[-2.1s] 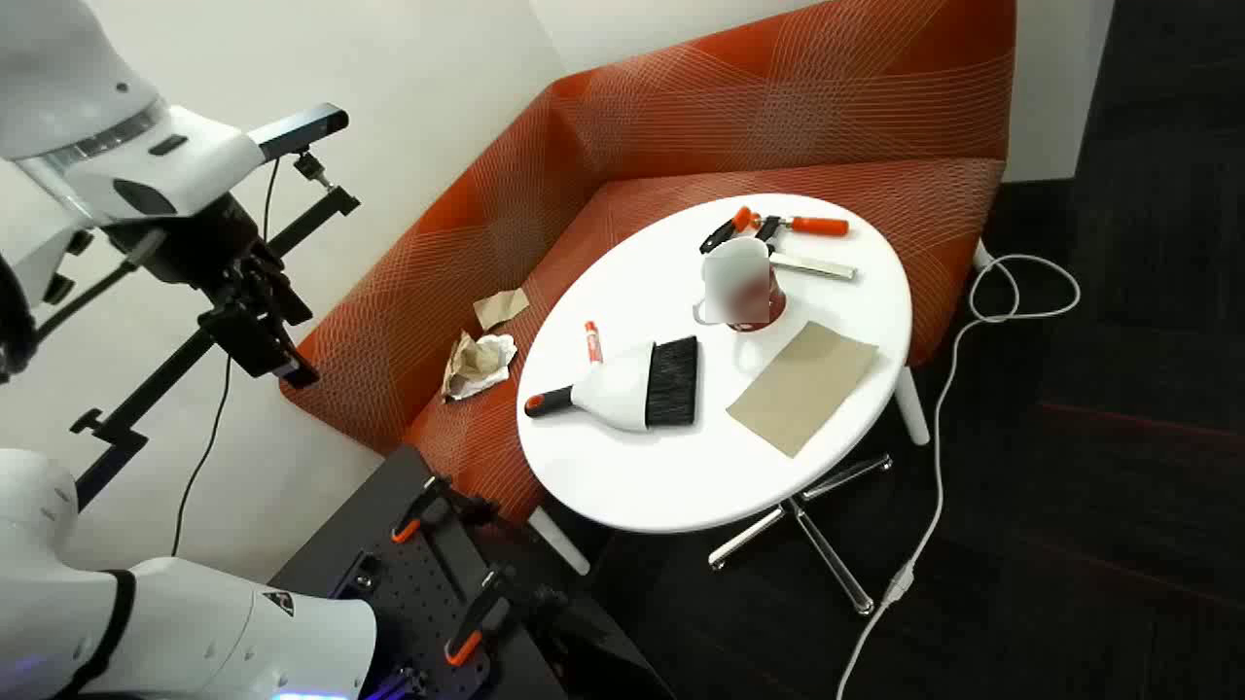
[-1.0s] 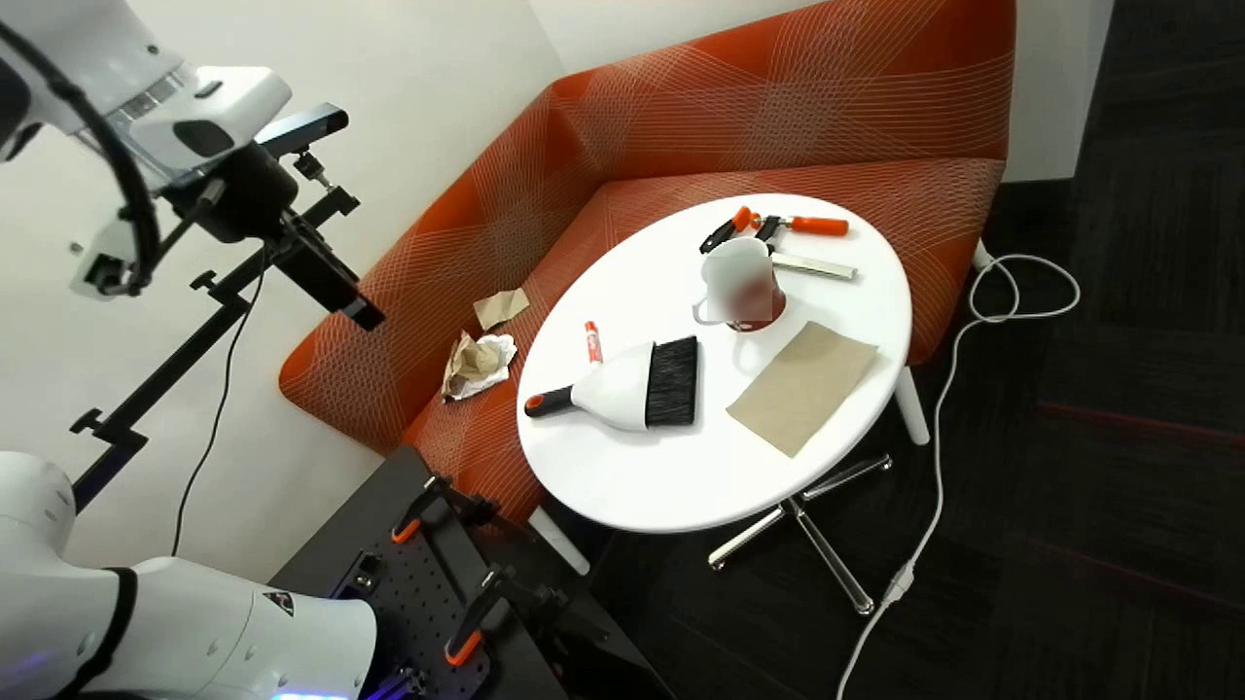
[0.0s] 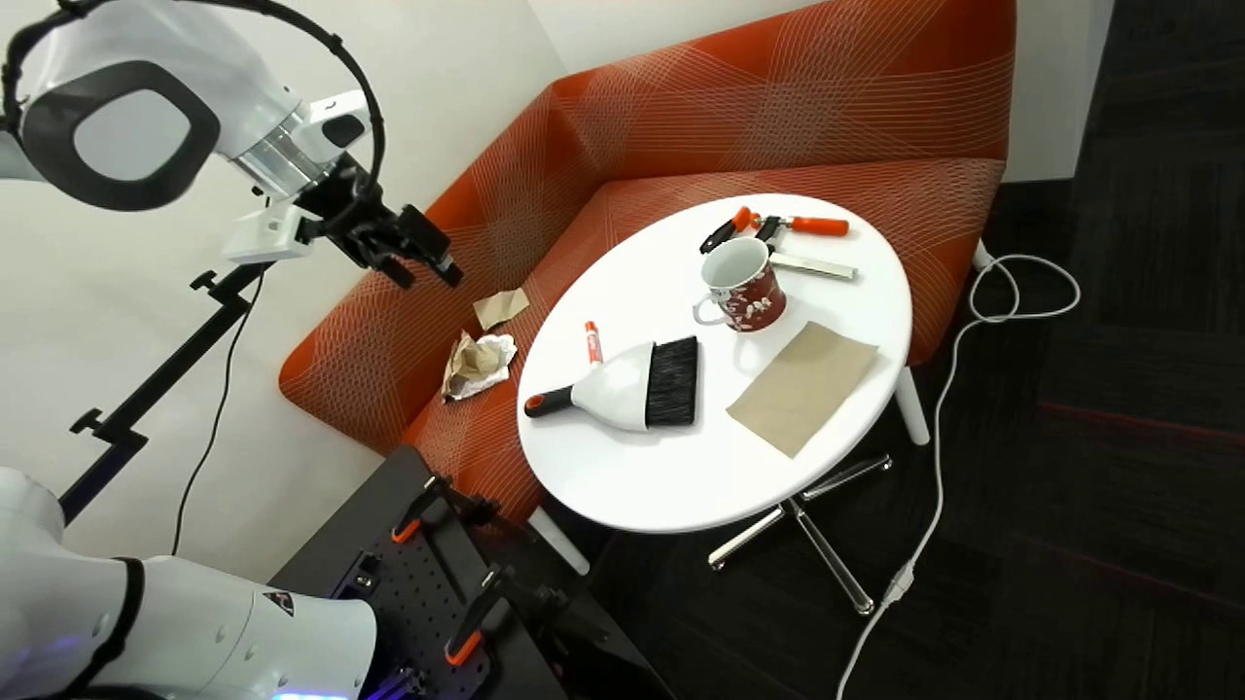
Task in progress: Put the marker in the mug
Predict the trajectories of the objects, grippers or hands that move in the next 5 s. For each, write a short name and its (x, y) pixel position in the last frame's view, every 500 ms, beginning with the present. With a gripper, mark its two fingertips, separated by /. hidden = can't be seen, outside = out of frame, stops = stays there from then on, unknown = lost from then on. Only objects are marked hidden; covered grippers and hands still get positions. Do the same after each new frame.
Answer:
red and white marker: (593, 344) (593, 344) (593, 344) (593, 344) (593, 344) (593, 344) (593, 344) (596, 344) (598, 331) (586, 277) (566, 190)
gripper: (458, 280)/(414, 283) (471, 264)/(427, 273) (513, 268)/(465, 287) (563, 273)/(514, 296) (600, 284)/(552, 307) (613, 304)/(567, 326) (618, 317)/(573, 339) (618, 325)/(583, 341) (608, 329)/(598, 334) (593, 260)/(584, 265) (575, 165)/(567, 169)

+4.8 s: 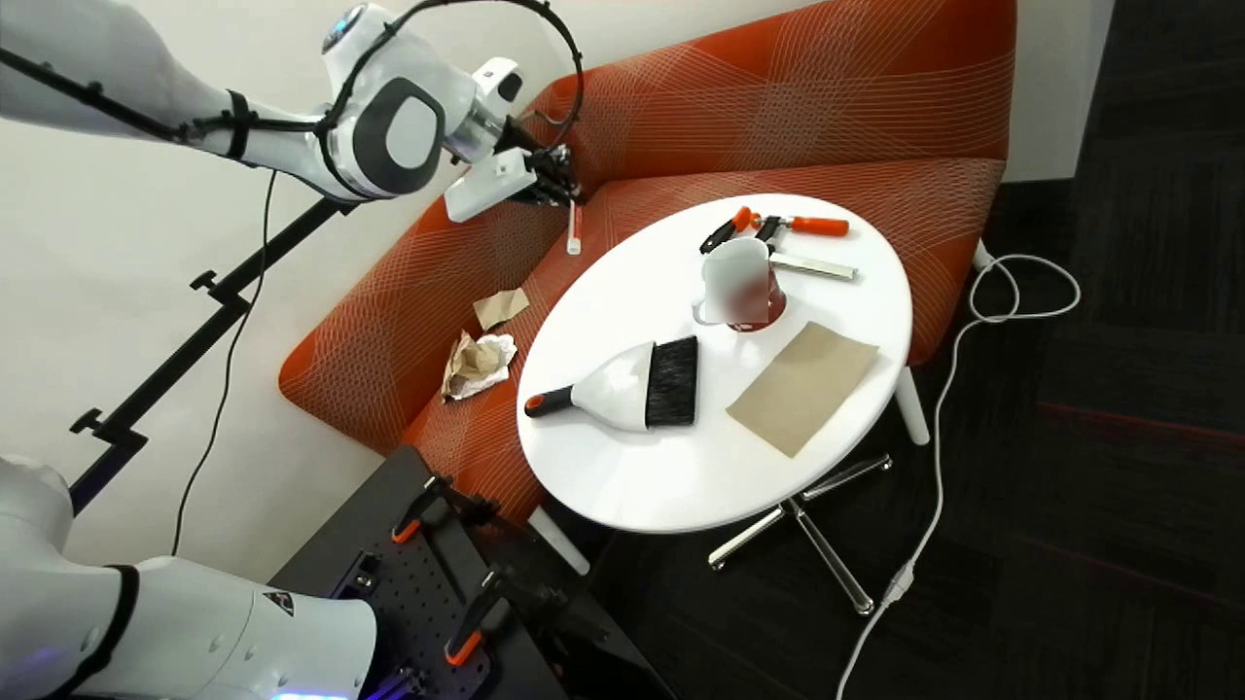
red and white marker: (576, 220) (550, 151) (516, 167) (528, 163) (541, 158) (589, 134) (630, 132) (655, 157) (666, 171) (683, 180) (711, 194)
gripper: (584, 202)/(575, 206) (564, 127)/(556, 131) (535, 149)/(527, 152) (530, 156)/(522, 159) (556, 142)/(550, 144) (608, 108)/(605, 109) (649, 110)/(650, 106) (664, 140)/(668, 134) (674, 159)/(679, 153) (689, 166)/(694, 159) (718, 183)/(722, 176)

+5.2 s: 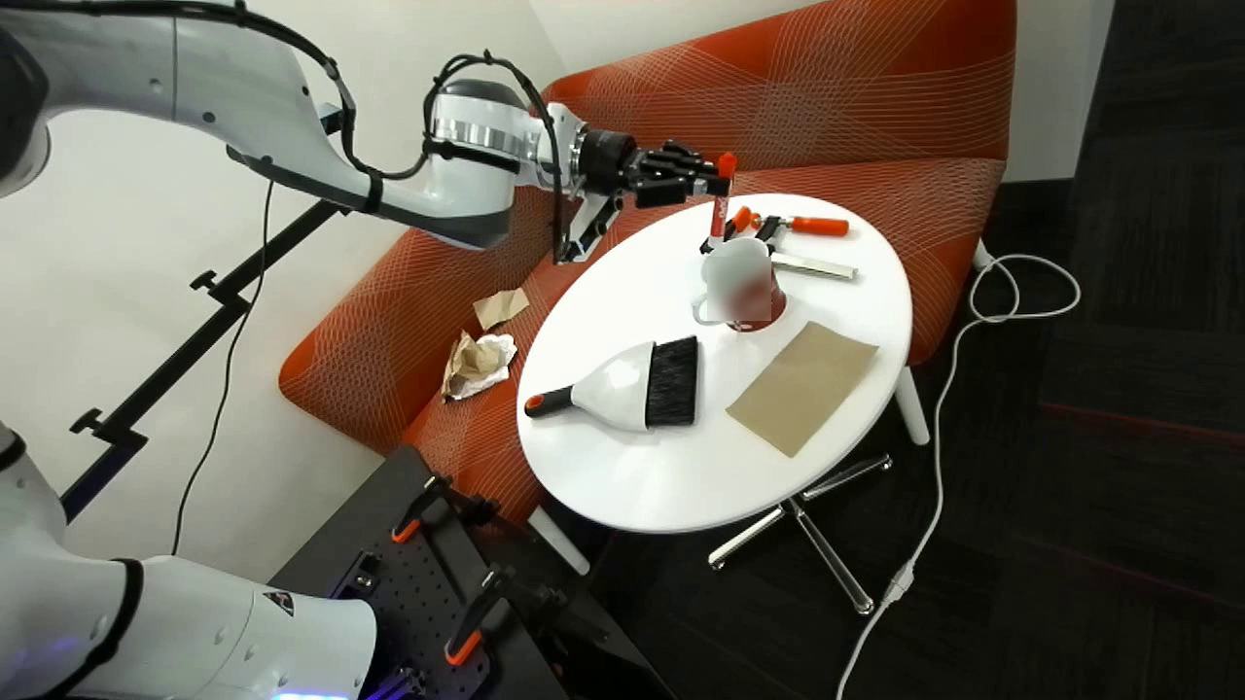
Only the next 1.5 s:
red and white marker: (722, 200) (736, 219) (739, 243) (749, 266)
gripper: (728, 189)/(731, 182) (744, 210)/(747, 203) (748, 233)/(751, 226) (743, 249)/(749, 234)

